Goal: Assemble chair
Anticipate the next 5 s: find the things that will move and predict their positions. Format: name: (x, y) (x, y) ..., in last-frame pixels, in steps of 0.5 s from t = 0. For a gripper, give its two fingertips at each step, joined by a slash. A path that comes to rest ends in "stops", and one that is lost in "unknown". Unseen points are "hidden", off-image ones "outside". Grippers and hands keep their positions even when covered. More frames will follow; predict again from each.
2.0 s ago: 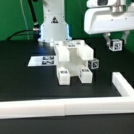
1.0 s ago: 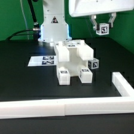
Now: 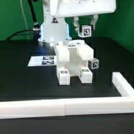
white cube nut with markers: (85, 31) (84, 34) (84, 36) (84, 36) (84, 35) (84, 35) (83, 37) (82, 38) stops
gripper: (81, 32)/(90, 31) (80, 35)/(88, 34) (80, 36)/(89, 35) (80, 36)/(88, 35) (79, 36)/(88, 35) (80, 36)/(89, 35) (79, 38)/(87, 37) stops

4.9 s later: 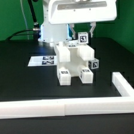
white chair assembly: (73, 61) (74, 61) (75, 61) (75, 61) (75, 61) (75, 61) (75, 61) (75, 61) (75, 61) (76, 61) (76, 61)
gripper: (78, 38)/(88, 38) (79, 38)/(88, 38) (75, 38)/(93, 37) (74, 39)/(95, 37) (76, 39)/(94, 37) (77, 39)/(92, 37) (79, 39)/(89, 37) (81, 39)/(88, 38) (80, 38)/(89, 38) (80, 38)/(89, 38) (80, 38)/(90, 38)

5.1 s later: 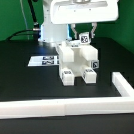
white cube nut with markers: (85, 38) (86, 38) (87, 38) (88, 38) (88, 39) stops
white chair assembly: (76, 61) (77, 61) (79, 61) stops
gripper: (80, 38)/(90, 38) (82, 38)/(90, 38) (83, 38)/(90, 38) (82, 38)/(93, 38) (81, 39)/(100, 38) (80, 39)/(101, 38) (80, 40)/(99, 38) (83, 40)/(94, 38) (84, 39)/(93, 38) (84, 39)/(94, 38) (85, 39)/(94, 39)

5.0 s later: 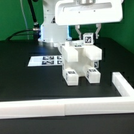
white cube nut with markers: (89, 39) (89, 39) (90, 39) (91, 39) (92, 39) (92, 39) (92, 39) (92, 39) (93, 39) stops
white chair assembly: (79, 61) (80, 61) (82, 60) (83, 60) (83, 60) (83, 60) (83, 60) (84, 60) (84, 60) (85, 60) (86, 60)
gripper: (85, 39)/(94, 39) (86, 39)/(94, 39) (88, 39)/(94, 39) (90, 38)/(95, 39) (87, 38)/(100, 39) (84, 39)/(104, 38) (84, 39)/(104, 38) (85, 40)/(101, 38) (89, 39)/(98, 39) (89, 39)/(98, 39) (90, 39)/(99, 39)

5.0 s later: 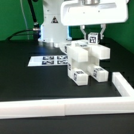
white cube nut with markers: (94, 39) (95, 39) (96, 39) (98, 39) (98, 39) stops
white chair assembly: (86, 60) (87, 60) (88, 60) (90, 60) (90, 60) stops
gripper: (90, 39)/(99, 39) (91, 39)/(99, 39) (93, 39)/(99, 39) (95, 38)/(100, 39) (93, 38)/(104, 40) (91, 38)/(109, 38) (90, 39)/(111, 38) (89, 39)/(110, 38) (95, 39)/(104, 38) stops

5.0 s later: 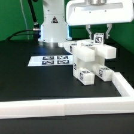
white cube nut with markers: (99, 39) (100, 39) (101, 39) (102, 39) (103, 39) (103, 39) (104, 39) (104, 39) (104, 39) (105, 39) (105, 39)
white chair assembly: (91, 60) (92, 60) (93, 60) (94, 59) (95, 59) (95, 59) (95, 59) (95, 59) (95, 59) stops
gripper: (95, 39)/(105, 38) (96, 38)/(105, 38) (98, 38)/(105, 39) (99, 38)/(105, 39) (101, 38)/(105, 39) (97, 37)/(110, 39) (95, 37)/(114, 38) (95, 38)/(117, 37) (98, 38)/(114, 37) (101, 38)/(111, 38) (101, 38)/(111, 38)

